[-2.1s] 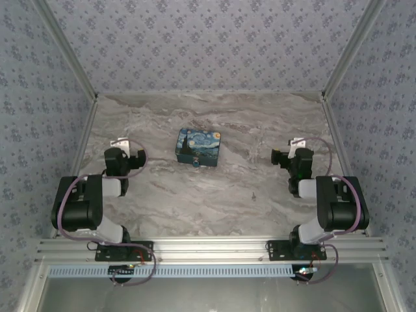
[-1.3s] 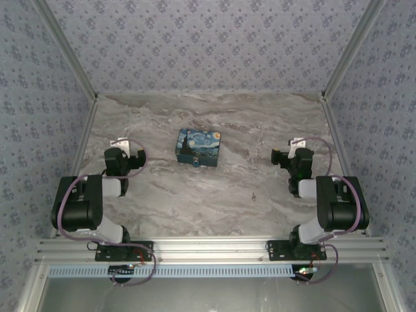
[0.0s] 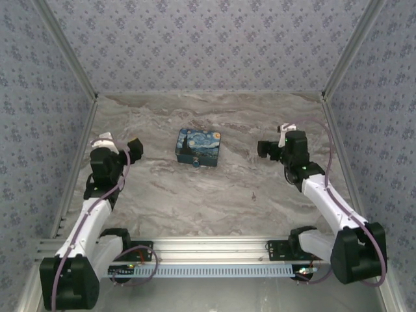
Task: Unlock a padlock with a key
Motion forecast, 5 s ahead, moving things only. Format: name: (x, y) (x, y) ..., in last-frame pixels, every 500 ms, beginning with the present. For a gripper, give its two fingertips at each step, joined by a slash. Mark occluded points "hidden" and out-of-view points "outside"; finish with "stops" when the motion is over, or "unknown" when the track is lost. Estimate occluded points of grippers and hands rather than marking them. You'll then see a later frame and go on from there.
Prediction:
robot's left gripper: (111, 146)/(132, 138) (141, 162)/(159, 155) (155, 166)/(173, 160) stops
robot's right gripper: (263, 142)/(286, 141) (251, 185)/(271, 184) (253, 194)/(266, 194) (250, 195)/(260, 194) (250, 196)/(258, 195) (250, 197)/(256, 196) (254, 198)/(256, 198) (254, 192)/(254, 192) (252, 192)/(259, 192) (253, 193)/(257, 193) (250, 189)/(251, 189)

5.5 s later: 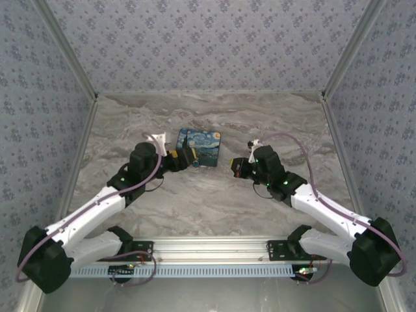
small metal key: (229, 162) (218, 157) (218, 156) (218, 155) (219, 155) (214, 158) (212, 162) (213, 163) (212, 164) (214, 163) (225, 162)
robot's left gripper: (178, 150)/(192, 148) (206, 148)/(212, 149) (212, 148)/(215, 148) (214, 148)/(217, 148) (217, 148)/(217, 148) (206, 146)/(206, 147) (210, 156)/(210, 156) (211, 157)/(211, 157) (210, 158)/(211, 158) (184, 141)/(200, 147) (151, 145)/(170, 140)
robot's right gripper: (232, 162)/(232, 162) (222, 157)/(223, 157) (221, 157)/(221, 157) (221, 157)/(221, 157) (222, 155)/(222, 155) (238, 157)/(245, 157) (214, 170)/(220, 163) (209, 166)/(211, 162) (211, 167)/(212, 166) (216, 163)/(216, 163) (226, 164)/(227, 164)

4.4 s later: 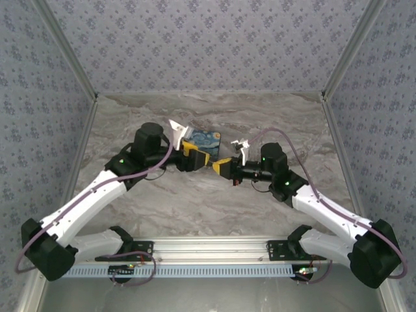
Starry Night tin box: (198, 148) (198, 148) (198, 148) (199, 148) (206, 154) (211, 159) stops
small blue padlock: hidden (196, 163) (196, 163) (196, 164) (202, 169) (205, 174) hidden hidden hidden hidden hidden
small metal key: (212, 163) (224, 162) (226, 162) (226, 163) (227, 165) (226, 164) (223, 159) (220, 154) stops
robot's left gripper: (195, 146)/(206, 153) (149, 142)/(169, 137) (167, 139)/(184, 134) (179, 139)/(194, 137) (189, 141)/(202, 142) (184, 142)/(200, 146) (182, 166)/(198, 171) (194, 172)/(208, 176) (196, 174)/(210, 177) (199, 171)/(211, 174) (201, 171)/(211, 174)
robot's right gripper: (214, 165)/(214, 165) (225, 163)/(226, 163) (227, 164)/(227, 164) (227, 165)/(227, 165) (228, 166)/(229, 166) (228, 170)/(228, 169) (227, 162)/(227, 162) (220, 156)/(221, 156) stops

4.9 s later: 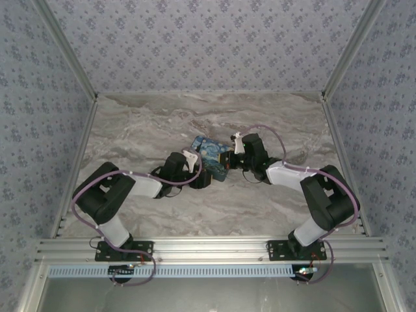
Starry Night tin box: (211, 159) (211, 158) (211, 158) (212, 156) (213, 156) (214, 156) (217, 155) stops
small metal key: (218, 155) (218, 155) (218, 155) (218, 155) (221, 156) (224, 162) (229, 183) (227, 180) (225, 179) stops
robot's left gripper: (201, 171)/(211, 175) (202, 171)/(210, 173) (201, 170)/(208, 171) (202, 169)/(208, 170) (203, 169)/(207, 169) (206, 170)/(210, 170) (210, 170)/(213, 169) (214, 172)/(216, 170) stops
robot's right gripper: (219, 157)/(219, 157) (219, 157)/(219, 157) (218, 157)/(218, 157) (218, 157)/(218, 157) (218, 157)/(218, 157) (226, 161)/(226, 161) (231, 187)/(231, 186) (227, 184)/(227, 184) (226, 182)/(226, 182) (224, 179)/(224, 179) (224, 179)/(224, 179)

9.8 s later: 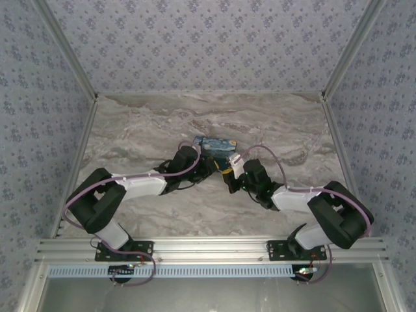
Starry Night tin box: (214, 152) (214, 152) (214, 152) (214, 152) (214, 152) (215, 152) (215, 153) (216, 158) (215, 163) stops
small blue padlock: (219, 168) (219, 168) (219, 168) (219, 168) (219, 168) (219, 169) (219, 170) (217, 177) (215, 182) stops
small metal key: (223, 170) (223, 169) (222, 169) (223, 169) (223, 169) (222, 169) (221, 171) (222, 181) (220, 185) hidden hidden
robot's left gripper: (214, 167)/(217, 165) (215, 167)/(217, 165) (214, 166)/(217, 164) (214, 166)/(217, 165) (215, 167)/(217, 165) (215, 166)/(217, 165) (214, 167)/(217, 165) (201, 172)/(209, 167) (207, 179)/(213, 174) (211, 182)/(217, 176) (214, 180)/(220, 175)
robot's right gripper: (222, 172)/(223, 172) (222, 172)/(223, 172) (221, 172)/(221, 172) (221, 172)/(222, 172) (221, 173)/(222, 172) (218, 171)/(218, 171) (219, 173)/(219, 172) (222, 183)/(222, 182) (220, 188)/(220, 188) stops

